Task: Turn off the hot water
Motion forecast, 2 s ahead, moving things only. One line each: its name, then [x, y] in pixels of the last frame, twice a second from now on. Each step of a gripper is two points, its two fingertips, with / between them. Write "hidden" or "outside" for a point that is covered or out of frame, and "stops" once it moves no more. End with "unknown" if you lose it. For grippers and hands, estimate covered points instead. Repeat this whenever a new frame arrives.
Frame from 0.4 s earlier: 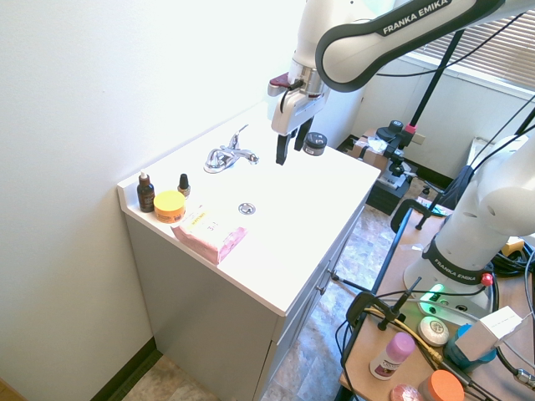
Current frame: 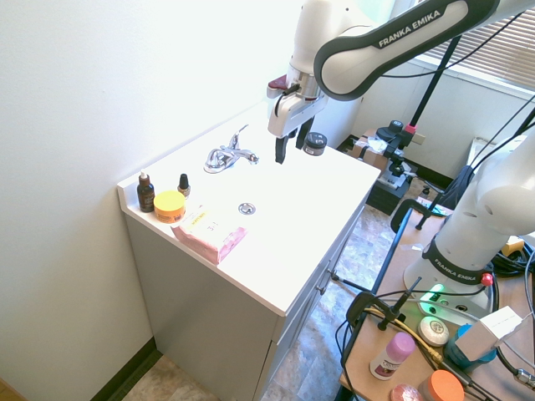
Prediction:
robot gripper: [279, 163]/[298, 149] [257, 150]/[281, 136] [243, 153]/[267, 139] [229, 156]/[254, 143] [217, 160]/[242, 146]

